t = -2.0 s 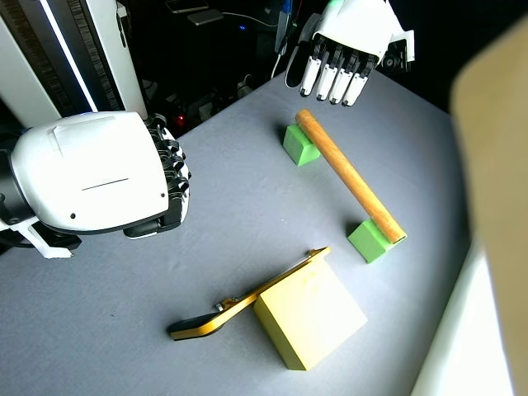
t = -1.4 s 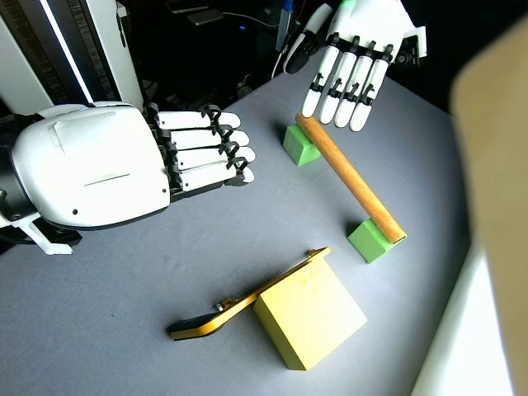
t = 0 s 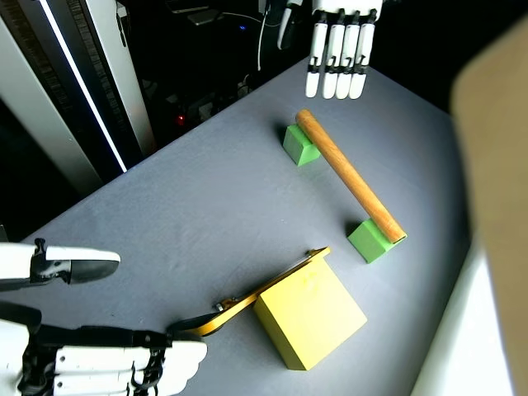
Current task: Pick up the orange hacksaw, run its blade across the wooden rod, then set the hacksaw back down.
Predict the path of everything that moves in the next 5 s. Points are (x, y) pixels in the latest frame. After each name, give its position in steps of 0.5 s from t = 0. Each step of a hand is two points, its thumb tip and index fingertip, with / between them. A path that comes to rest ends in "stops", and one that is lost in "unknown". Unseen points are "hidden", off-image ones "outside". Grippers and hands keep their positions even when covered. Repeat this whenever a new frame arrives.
orange hacksaw with black handle: (246, 298) (246, 298) (246, 298) (246, 298) (246, 298) (246, 298) (246, 298) (246, 298) (246, 298) (247, 287) (244, 276)
left robot hand: (118, 260)/(205, 350) (86, 299)/(166, 380) (84, 304)/(168, 364) (110, 317)/(192, 366) (155, 311)/(230, 350) (185, 303)/(257, 340) (202, 297)/(272, 336) (210, 296)/(278, 335) (212, 298)/(279, 336) (221, 307)/(263, 315) (224, 301)/(247, 296)
right robot hand: (280, 47)/(310, 96) (274, 49)/(300, 96) (267, 52)/(293, 100) (267, 50)/(295, 99) (271, 53)/(294, 104) (268, 64)/(295, 114) (268, 74)/(296, 122) (269, 79)/(298, 126) stops

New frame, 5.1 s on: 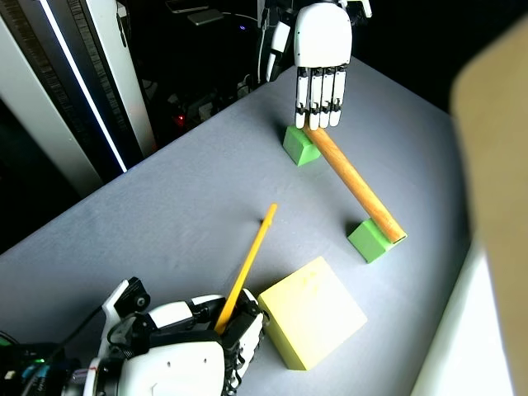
orange hacksaw with black handle: (243, 274) (237, 268) (231, 261) (249, 241) (290, 208) (311, 198) (326, 193) (344, 182) (357, 165) (341, 173) (325, 181)
left robot hand: (224, 299)/(244, 292) (216, 286)/(236, 282) (208, 272)/(228, 271) (216, 247)/(240, 250) (267, 209)/(291, 212) (291, 198)/(314, 200) (307, 193)/(328, 196) (327, 182)/(345, 185) (343, 165)/(359, 168) (323, 176)/(340, 178) (304, 186)/(321, 188)
right robot hand: (269, 80)/(299, 127) (271, 80)/(301, 127) (273, 79)/(303, 126) (265, 83)/(294, 132) (278, 88)/(307, 135) stops

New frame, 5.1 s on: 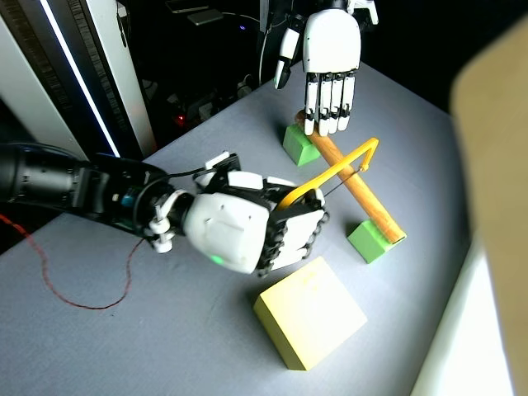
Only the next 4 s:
orange hacksaw with black handle: (322, 183) (312, 176) (268, 206) (233, 228) (220, 233) (219, 248) (224, 270) (224, 274) (224, 274)
left robot hand: (300, 188)/(318, 190) (290, 179)/(310, 183) (241, 204)/(259, 211) (204, 224)/(218, 232) (191, 230)/(202, 238) (188, 213)/(213, 249) (188, 181)/(237, 265) (201, 185)/(230, 205) (214, 196)/(219, 142)
right robot hand: (277, 88)/(309, 134) (278, 88)/(309, 134) (277, 86)/(307, 134) (272, 81)/(297, 131) (254, 65)/(266, 114) (242, 51)/(243, 96) (236, 43)/(231, 83) (239, 42)/(234, 83) (243, 42)/(239, 84)

